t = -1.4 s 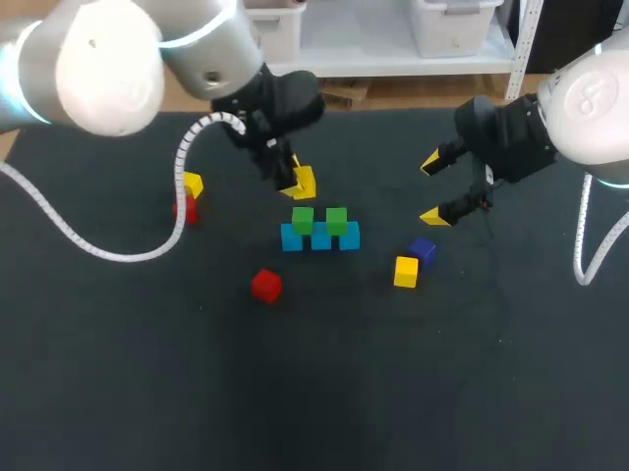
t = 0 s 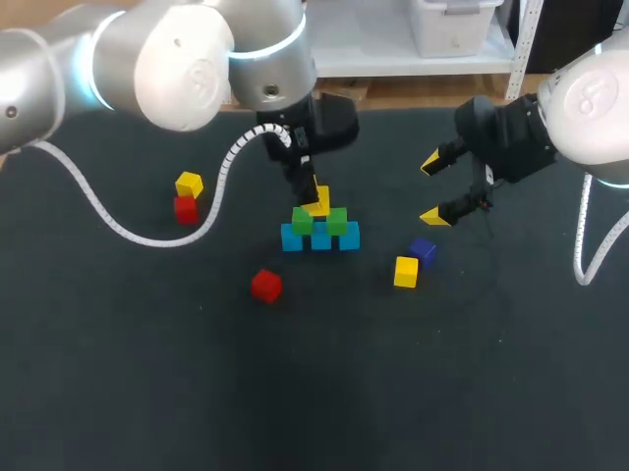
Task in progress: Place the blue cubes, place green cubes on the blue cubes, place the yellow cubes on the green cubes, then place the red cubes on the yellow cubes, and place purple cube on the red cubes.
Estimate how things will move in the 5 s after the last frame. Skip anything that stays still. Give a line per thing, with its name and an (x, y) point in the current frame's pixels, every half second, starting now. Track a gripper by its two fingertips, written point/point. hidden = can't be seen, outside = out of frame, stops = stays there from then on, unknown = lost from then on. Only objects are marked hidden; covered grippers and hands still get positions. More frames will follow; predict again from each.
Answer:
yellow cube: (318, 201) (319, 203) (319, 205) (319, 207) (317, 209) (317, 210) (318, 211) (320, 209) (322, 197) (309, 199) (287, 205)
robot's left gripper: (311, 191)/(312, 206) (312, 195)/(313, 210) (313, 197)/(314, 212) (312, 197)/(313, 212) (312, 198)/(313, 212) (312, 195)/(313, 215) (313, 196)/(314, 212) (314, 197)/(315, 210) (316, 179)/(318, 193) (308, 188)/(310, 202) (268, 190)/(271, 204)

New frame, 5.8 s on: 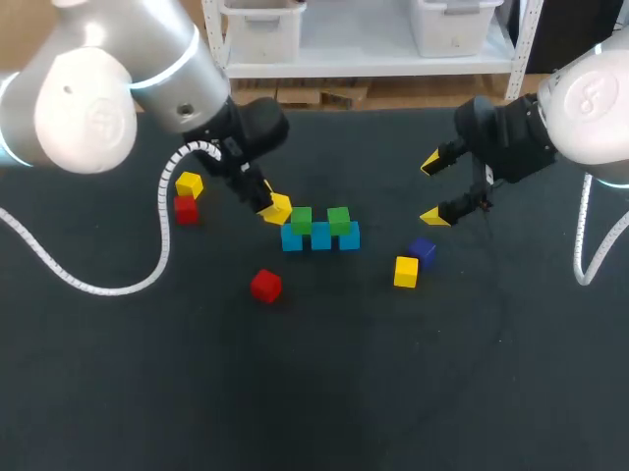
yellow cube: (277, 208) (281, 207) (282, 207) (284, 207) (286, 206) (277, 204) (249, 219) (225, 246) (222, 251) stops
robot's left gripper: (267, 197)/(271, 211) (271, 197)/(275, 210) (273, 196)/(277, 210) (276, 196)/(279, 210) (277, 196)/(281, 209) (272, 188)/(275, 201) (235, 212)/(239, 226) (216, 241)/(221, 254) (216, 233)/(223, 254) (214, 197)/(228, 238) (213, 192)/(226, 235)

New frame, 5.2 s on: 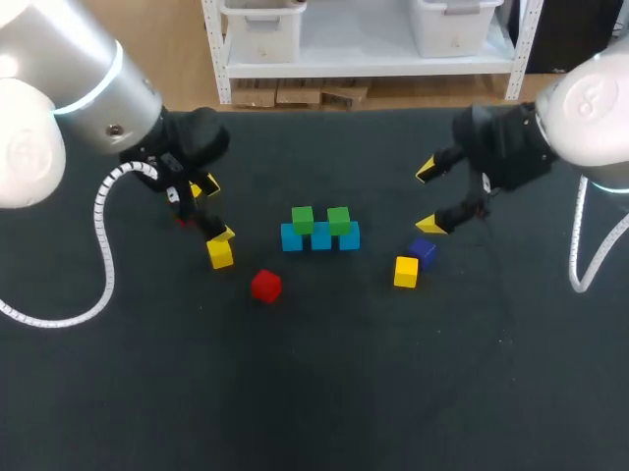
robot's right gripper: (421, 226)/(421, 180) (407, 222)/(406, 202) (383, 221)/(383, 221) (367, 225)/(367, 224) (358, 226)/(358, 226) (358, 224)/(358, 224) (360, 224)/(359, 224) (354, 223)/(354, 223) (357, 221)/(357, 221) (380, 208)/(379, 204) (409, 222)/(407, 186)

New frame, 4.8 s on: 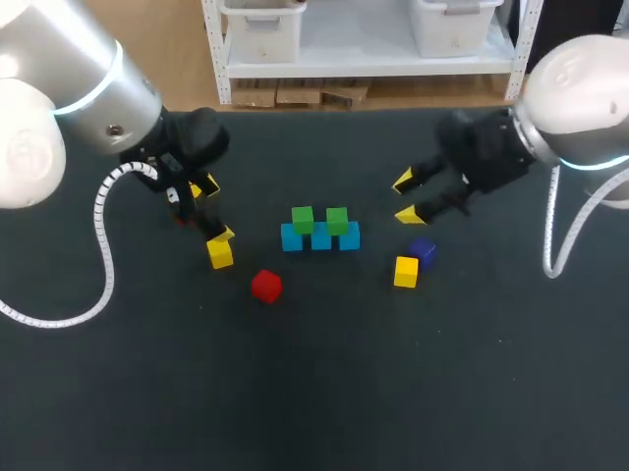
yellow cube: (220, 253) (220, 253) (220, 253) (220, 253) (220, 253) (220, 253) (239, 212) (264, 203) (291, 202) (318, 201) (318, 202)
robot's left gripper: (213, 192)/(226, 235) (213, 192)/(226, 235) (210, 214)/(221, 257) (210, 225)/(221, 267) (217, 237)/(222, 258) (220, 242)/(224, 255) (237, 200)/(240, 215) (267, 184)/(268, 200) (299, 188)/(299, 203) (322, 188)/(321, 203) (322, 190)/(321, 204)
robot's right gripper: (399, 216)/(398, 192) (425, 230)/(418, 185) stops

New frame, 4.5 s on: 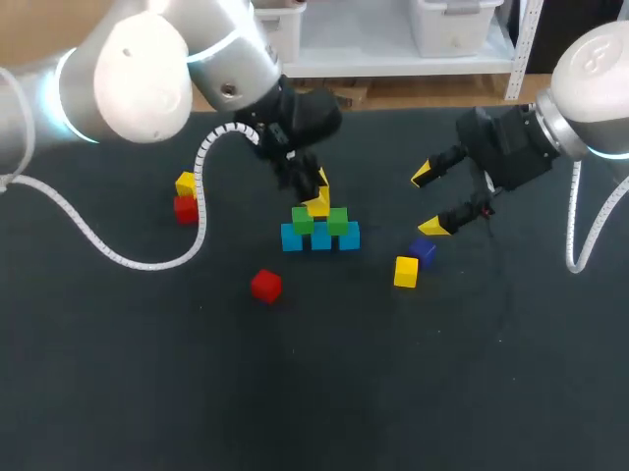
robot's left gripper: (322, 188)/(321, 203) (322, 190)/(321, 204) (322, 191)/(321, 205) (322, 193)/(321, 207) (322, 194)/(321, 207) (323, 195)/(321, 209) (322, 195)/(321, 208) (322, 194)/(321, 208) (322, 193)/(320, 209) (322, 187)/(320, 213) (317, 155)/(316, 196)

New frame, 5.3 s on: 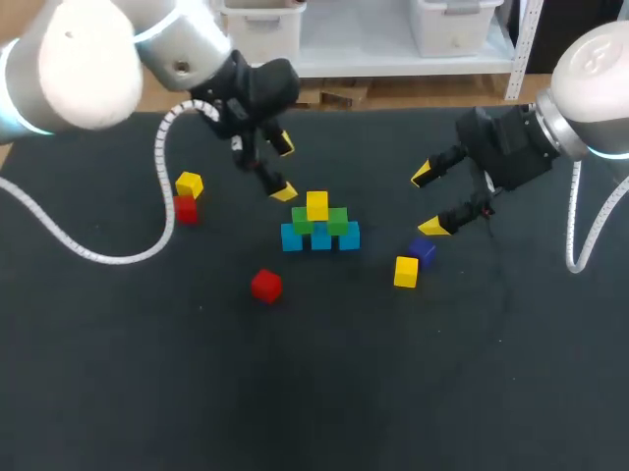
robot's left gripper: (287, 152)/(289, 194) (249, 166)/(256, 209) (241, 169)/(248, 213) stops
robot's right gripper: (423, 228)/(417, 184) (423, 228)/(417, 184) (412, 236)/(409, 190) (417, 275)/(416, 225) (420, 295)/(414, 246) (405, 297)/(399, 249) (404, 301)/(399, 254) (409, 303)/(406, 256) (411, 301)/(409, 254) (408, 289)/(407, 266) (405, 276)/(405, 260)

